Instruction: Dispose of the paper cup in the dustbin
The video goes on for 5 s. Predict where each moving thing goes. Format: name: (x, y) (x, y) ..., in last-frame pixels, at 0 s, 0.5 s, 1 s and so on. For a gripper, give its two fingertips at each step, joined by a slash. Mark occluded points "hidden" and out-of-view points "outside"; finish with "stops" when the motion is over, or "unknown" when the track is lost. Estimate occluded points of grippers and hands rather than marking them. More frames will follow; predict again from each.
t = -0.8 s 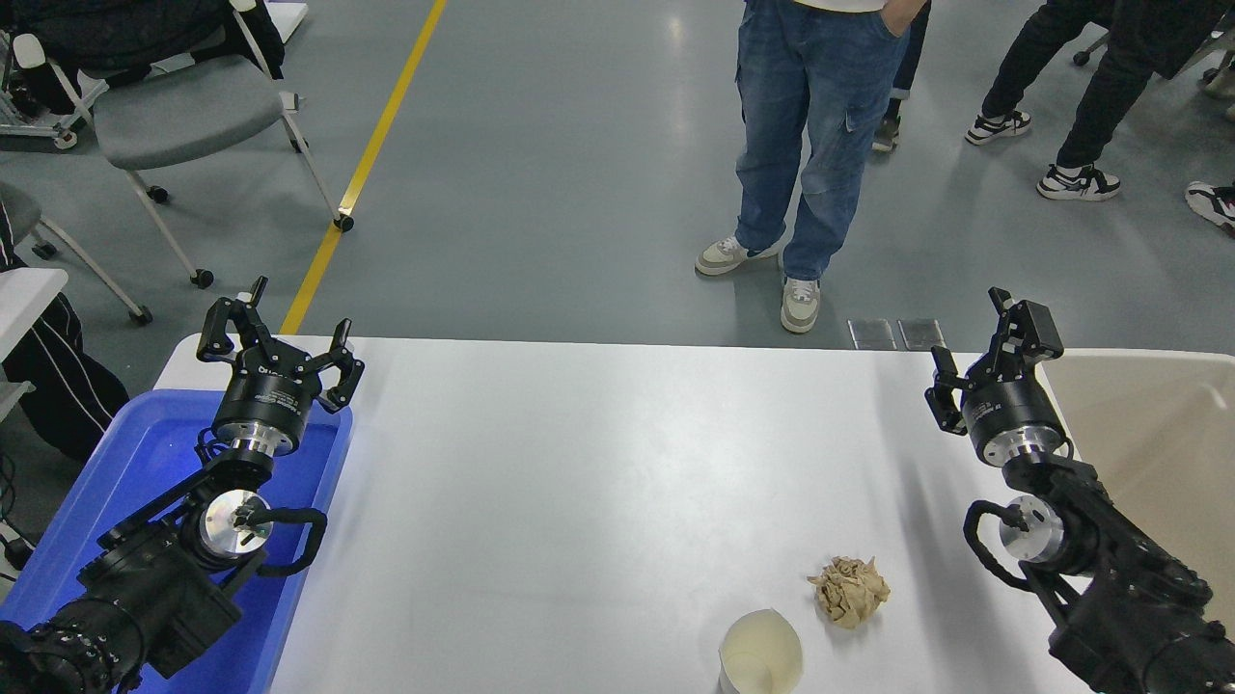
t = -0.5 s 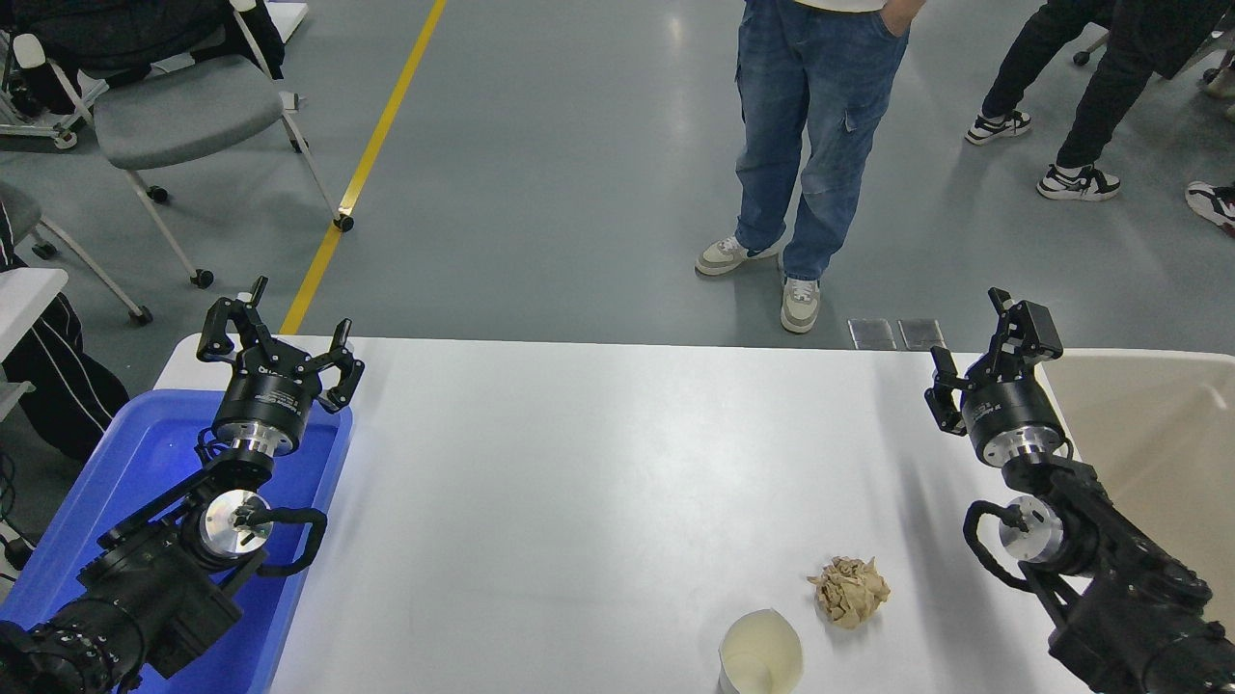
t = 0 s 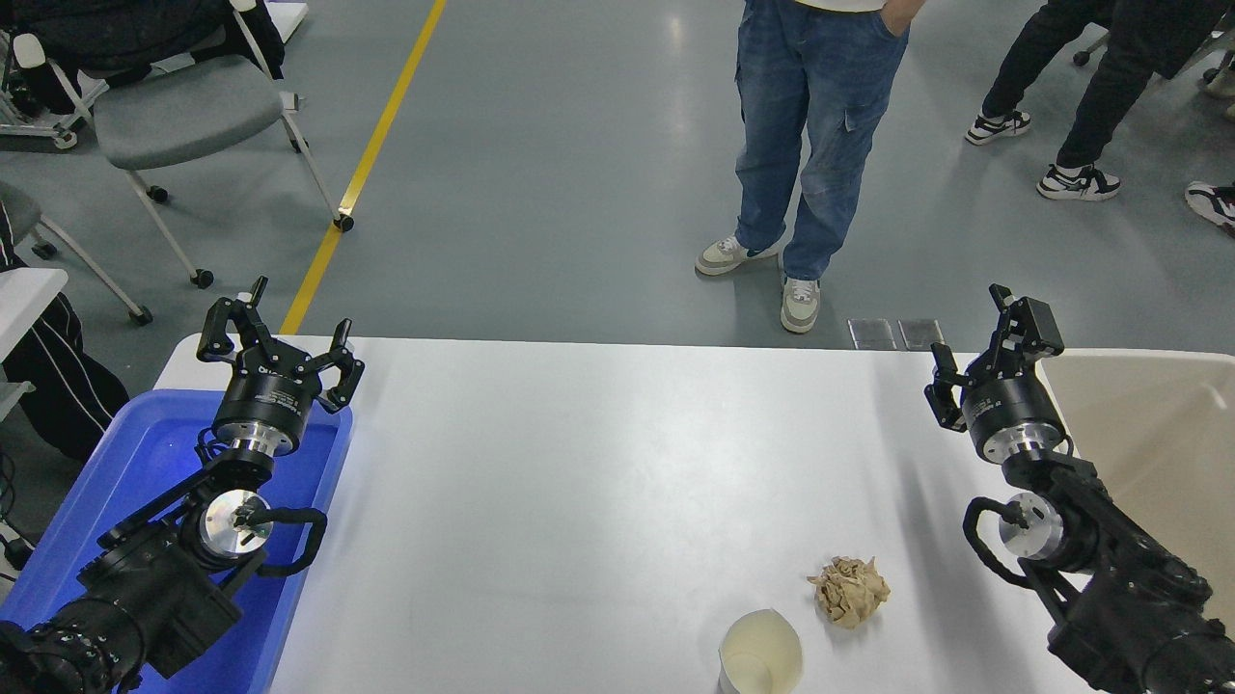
white paper cup: (760, 663) (760, 663) (760, 663) (760, 663) (760, 663) (760, 663) (760, 663) (760, 663) (764, 660) (772, 641) (780, 630)
right gripper: (938, 345)/(996, 287) (934, 345)/(992, 287) (920, 330)/(977, 268) (914, 344)/(929, 267) (801, 412)/(825, 411) (730, 520)/(758, 541) (721, 607)/(747, 630) (757, 642)/(785, 665) (766, 628)/(788, 644) (773, 603)/(796, 624) (778, 590)/(804, 614)

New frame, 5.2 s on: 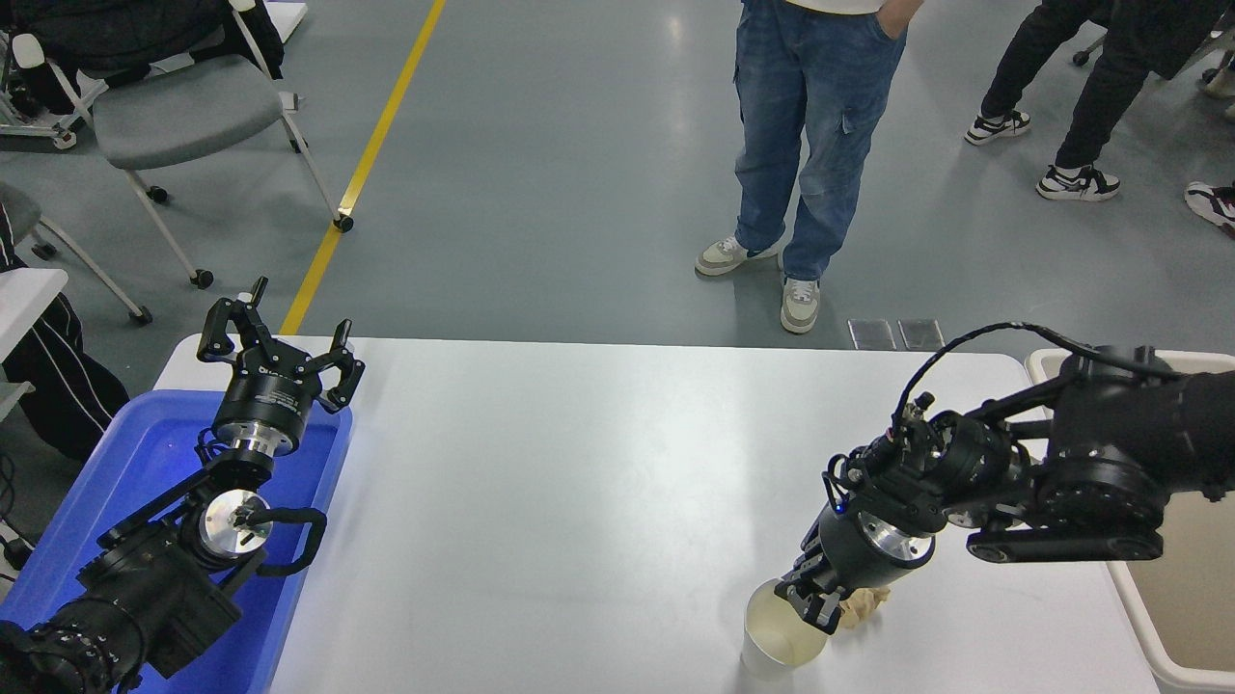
white paper cup: (783, 630) (793, 552) (792, 467) (874, 354) (1041, 278) (1177, 277) (1223, 375) (1223, 482) (1222, 509) hidden hidden
right gripper: (780, 590)/(807, 613) (795, 508)/(817, 520) (798, 419)/(819, 419) (901, 319)/(925, 316) (1085, 274)/(1111, 279) (1210, 280)/(1231, 289) outside outside outside outside (1210, 481)/(1230, 468)

